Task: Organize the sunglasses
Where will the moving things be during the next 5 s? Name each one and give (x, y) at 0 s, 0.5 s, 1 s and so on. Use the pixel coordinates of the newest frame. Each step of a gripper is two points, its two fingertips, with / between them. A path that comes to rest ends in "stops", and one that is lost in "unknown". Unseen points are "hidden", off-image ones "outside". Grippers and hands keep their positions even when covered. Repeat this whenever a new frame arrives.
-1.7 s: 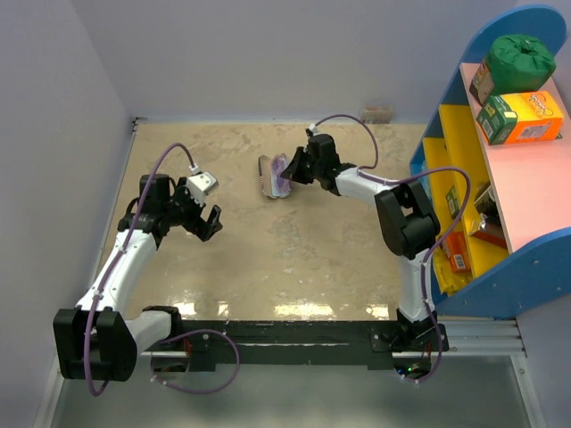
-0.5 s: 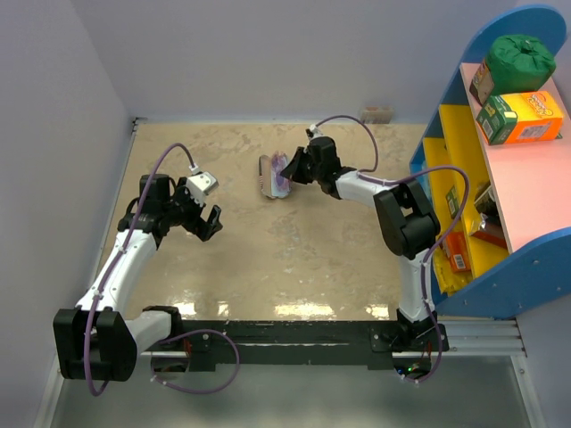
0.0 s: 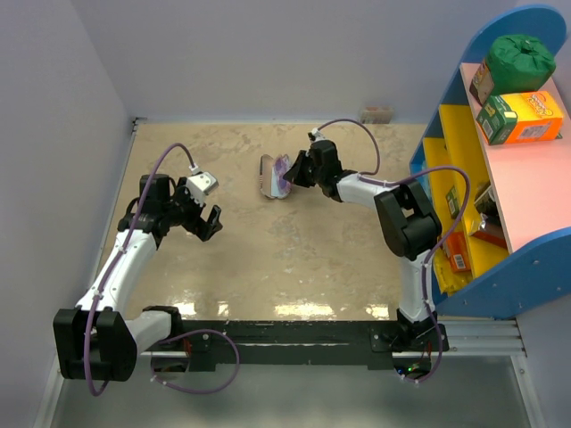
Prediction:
robot's right gripper: (285, 177)/(286, 177) (285, 177)/(286, 178) (282, 174)/(285, 175) (271, 142)/(274, 142) (271, 169)/(274, 168) (276, 165)/(279, 165) (282, 159)/(285, 159) (283, 159)/(286, 159) (277, 161)/(279, 161) stops

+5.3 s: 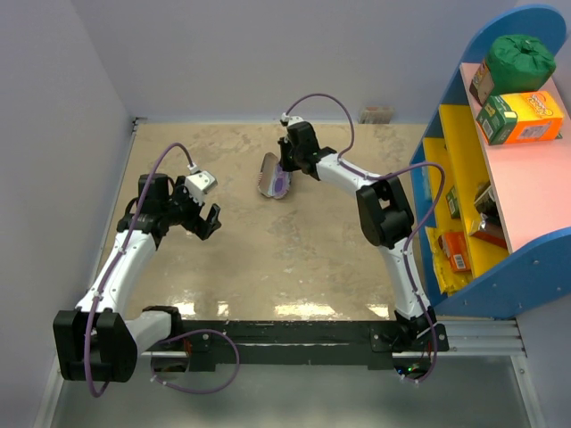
robot's left gripper: (199, 204)/(220, 224) (199, 204)/(220, 224) (198, 203)/(220, 222) (204, 183)/(225, 198) (230, 171)/(248, 183) (240, 169)/(257, 180) (248, 170)/(261, 181) (251, 175)/(263, 183) (254, 166)/(265, 171) (259, 171)/(266, 173) (263, 170)/(266, 172)
robot's right gripper: (281, 163)/(283, 163) (282, 163)/(283, 163) (281, 164)/(282, 164) (275, 155)/(279, 153) (301, 171)/(309, 167) (306, 183)/(315, 178) (305, 188)/(314, 184) (304, 191)/(311, 188) (300, 188)/(306, 185) (292, 189)/(297, 185) (290, 189)/(295, 186)

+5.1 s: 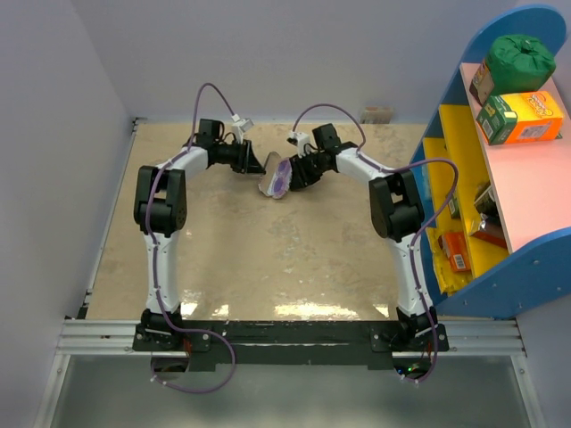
robot's left gripper: (264, 171)/(267, 172) (266, 170)/(269, 171) (268, 170)/(270, 171) (271, 169)/(274, 170) (272, 169)/(274, 170) (272, 169)/(275, 170) (274, 169)/(276, 170) (282, 173)/(284, 174) (288, 181)/(294, 187) (275, 164)/(287, 175) (274, 156)/(288, 170)
robot's right gripper: (291, 188)/(295, 185) (291, 188)/(296, 185) (291, 189)/(295, 185) (291, 189)/(295, 186) (291, 190)/(296, 187) (291, 190)/(295, 187) (291, 190)/(295, 187) (289, 190)/(294, 186) (294, 193)/(299, 189) (315, 191)/(326, 179) (339, 202)/(356, 183)

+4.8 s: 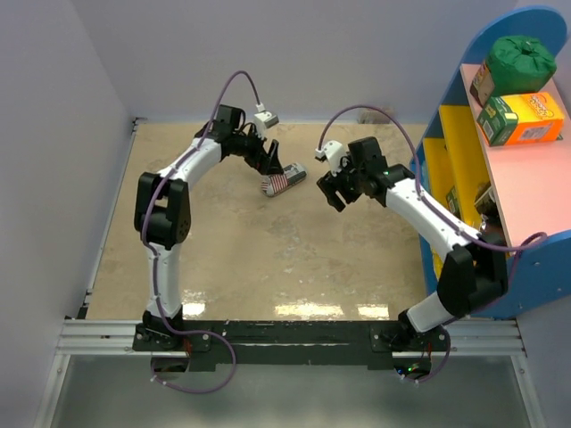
flag-print glasses case: (284, 180) (284, 180) (284, 181) (284, 183) (280, 195) (277, 204) stops
robot's left gripper: (271, 159)/(284, 172) (283, 169)/(295, 185) (278, 174)/(291, 191) (279, 178)/(286, 192) (278, 187)/(281, 203) (273, 200)/(273, 216) (270, 194)/(271, 218) (241, 150)/(255, 176) (173, 146)/(207, 164) (156, 163)/(194, 180) (157, 179)/(194, 195)
robot's right gripper: (330, 202)/(346, 185) (342, 202)/(360, 183) (338, 209)/(356, 188) (337, 213)/(356, 188) (337, 212)/(356, 188) (336, 214)/(355, 189) (336, 215)/(355, 190) (338, 193)/(361, 169) (353, 157)/(388, 135) (364, 183)/(401, 160) (363, 185)/(400, 161)

